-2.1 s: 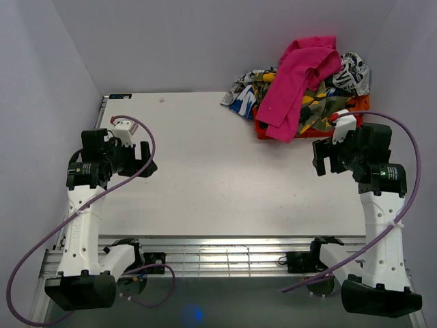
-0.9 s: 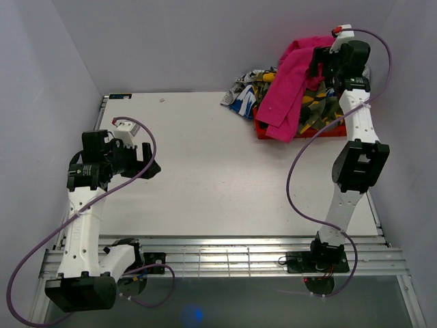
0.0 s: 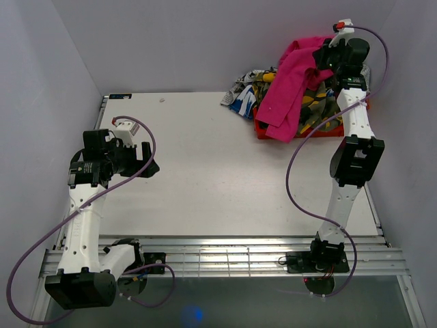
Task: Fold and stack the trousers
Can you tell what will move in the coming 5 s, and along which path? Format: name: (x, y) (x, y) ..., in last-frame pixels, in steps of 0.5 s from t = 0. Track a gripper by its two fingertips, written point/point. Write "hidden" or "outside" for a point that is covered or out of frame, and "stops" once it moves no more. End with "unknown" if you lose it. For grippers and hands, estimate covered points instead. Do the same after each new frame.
pink trousers: (296, 86) (296, 86) (295, 86) (295, 79) (303, 59) (290, 80) (267, 86) (242, 139) (254, 177) (267, 194) (265, 188)
robot's left gripper: (138, 165)/(158, 168) (138, 165)/(159, 168) (140, 168)/(160, 169) (139, 168)/(159, 169) (132, 151)/(153, 153) (123, 131)/(143, 128) (127, 128)/(144, 128) (151, 162)/(163, 173) (151, 129)/(162, 135) (212, 145)/(223, 156) (235, 157)/(243, 164)
robot's right gripper: (314, 53)/(314, 53) (305, 63)/(320, 66) (298, 68)/(310, 72) (301, 56)/(302, 56) (313, 13)/(315, 12) (280, 55)/(281, 54) (264, 39)/(264, 38) (222, 96)/(222, 95) (233, 159)/(234, 158) (275, 184)/(276, 183) (296, 199)/(297, 197)

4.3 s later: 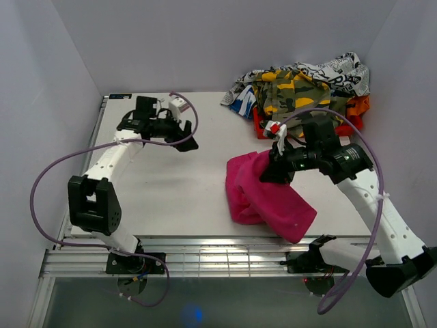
pink trousers: (268, 195) (265, 190) (263, 185) (252, 179) (239, 169) (237, 169) (236, 169) (236, 169) (236, 168) (237, 165) (236, 160)
robot's left gripper: (186, 137)/(197, 146) (233, 156)/(245, 168) (218, 158)/(218, 158) (155, 164)/(155, 164) (131, 171)/(131, 171) (126, 164)/(126, 164) (118, 153)/(126, 159) (114, 136)/(123, 141) (122, 162)/(127, 164) (122, 164)/(122, 164) (106, 139)/(106, 139)
robot's right gripper: (260, 177)/(260, 176) (291, 196)/(291, 195) (303, 199)/(303, 197) (291, 180)/(291, 179) (289, 167)/(292, 156) (315, 168)/(320, 158) (325, 176)/(330, 168) (328, 170)/(328, 170) (331, 164)/(331, 164) (341, 153)/(341, 153) (350, 140)/(350, 140)

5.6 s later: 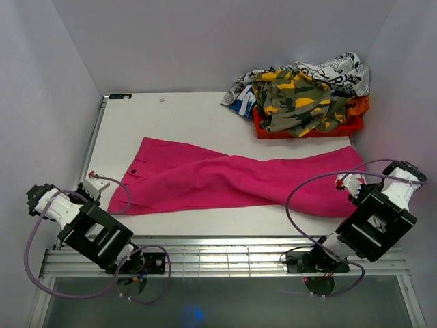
pink trousers: (236, 182) (236, 183) (236, 183) (235, 184) (225, 184) (225, 184) (225, 184) (226, 185) (227, 188) stops
robot's left gripper: (100, 202)/(100, 202) (79, 163)/(93, 174) (130, 145)/(144, 149) (147, 146)/(147, 146) (120, 148)/(120, 148) (120, 148)/(120, 148) (120, 149)/(120, 149) (119, 149)/(119, 149) (114, 152)/(114, 152) stops
robot's right gripper: (361, 213)/(361, 213) (381, 189)/(388, 173) (341, 203)/(346, 194) (351, 214)/(356, 205) (353, 209)/(360, 199) (337, 156)/(347, 148) (330, 155)/(344, 153) (338, 161)/(338, 161) (356, 176)/(356, 176) (354, 168)/(368, 167) (329, 157)/(341, 158)

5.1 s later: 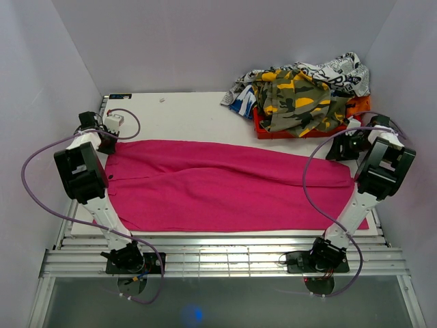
robot's right gripper: (327, 159)/(336, 160) (332, 154)/(332, 154) (326, 165)/(341, 159) (331, 170)/(336, 168) (328, 179)/(329, 178) (314, 217)/(319, 194) (314, 197)/(323, 187) (315, 203)/(327, 200) (315, 212)/(317, 212) (339, 186)/(339, 186) (348, 161)/(349, 161)

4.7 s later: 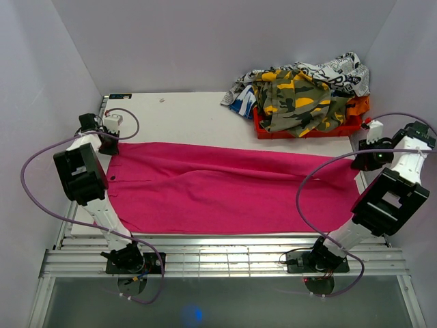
pink trousers: (227, 190) (226, 186) (224, 183) stops
robot's left gripper: (117, 152)/(117, 152) (115, 145)/(115, 145) (98, 134)/(113, 136) (118, 162)/(131, 165) (125, 165)/(135, 165) (117, 160)/(124, 160) (117, 158)/(129, 160) (196, 134)/(202, 144) (237, 147)/(243, 153) (227, 156)/(233, 161) (207, 152)/(214, 156)
robot's right gripper: (352, 167)/(352, 167) (346, 162)/(346, 162) (347, 149)/(365, 146) (326, 164)/(342, 160) (332, 166)/(333, 166) (343, 165)/(343, 165) (341, 157)/(353, 155) (335, 148)/(341, 147) (305, 173)/(309, 169) (312, 165)/(315, 161) (321, 161)/(321, 161)

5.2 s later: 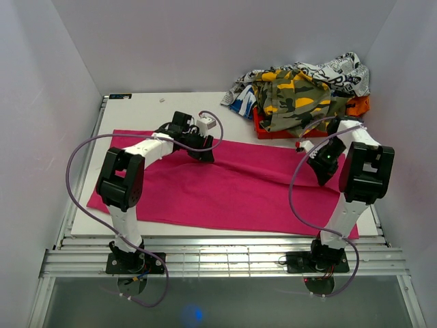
pink trousers: (224, 183) (224, 184) (226, 183) (229, 183) (229, 184) (229, 185) (229, 185) (229, 186) (230, 198) (230, 202) (230, 202)
robot's left gripper: (207, 156)/(214, 160) (187, 158)/(195, 162) (166, 201)/(173, 209) (169, 205)/(175, 213) (125, 184)/(135, 186) (117, 209)/(128, 212) (106, 153)/(118, 156) (125, 163)/(133, 163) (115, 187)/(123, 188) (96, 137)/(111, 141) (104, 133)/(116, 133)
robot's right gripper: (321, 185)/(321, 185) (321, 181)/(326, 177) (327, 171)/(333, 166) (331, 168)/(338, 162) (327, 221)/(332, 216) (329, 208)/(334, 203) (324, 155)/(330, 150) (322, 172)/(327, 169) (335, 198)/(340, 194) (349, 158)/(364, 146) (338, 165)/(349, 154)

